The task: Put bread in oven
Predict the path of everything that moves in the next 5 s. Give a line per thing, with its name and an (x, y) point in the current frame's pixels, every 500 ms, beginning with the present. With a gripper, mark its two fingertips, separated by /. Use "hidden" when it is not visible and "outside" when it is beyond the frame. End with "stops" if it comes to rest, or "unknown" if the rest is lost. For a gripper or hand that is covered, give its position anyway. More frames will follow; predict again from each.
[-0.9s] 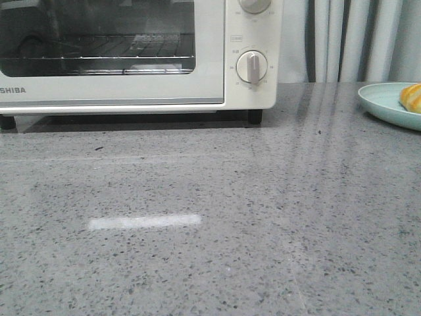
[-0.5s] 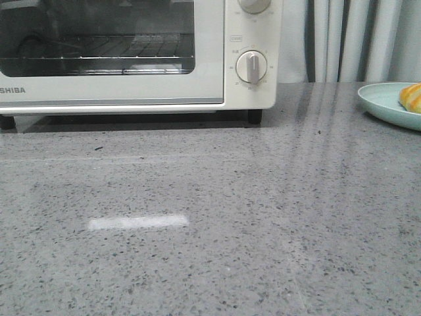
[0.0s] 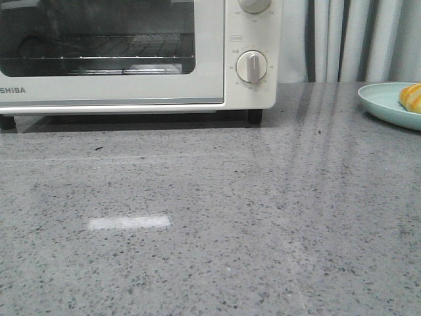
golden croissant bread: (416, 98) (416, 98) (416, 98) (416, 98) (416, 98) (416, 98) (415, 98) (415, 97) (414, 96) hidden (76, 0)
oven door with glass window: (111, 49) (111, 49) (111, 49) (111, 49) (111, 49) (109, 93) (108, 126) (108, 132) (108, 138) stops

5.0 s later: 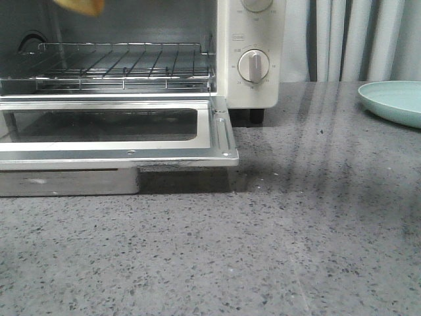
golden croissant bread: (76, 0) (83, 31) (58, 45) (73, 52) (73, 52) (73, 52) (73, 52) (73, 52) (73, 52) (71, 52) (68, 53)
right gripper: outside (71, 14)/(119, 37) (68, 23)/(136, 11) outside outside outside outside outside outside outside outside

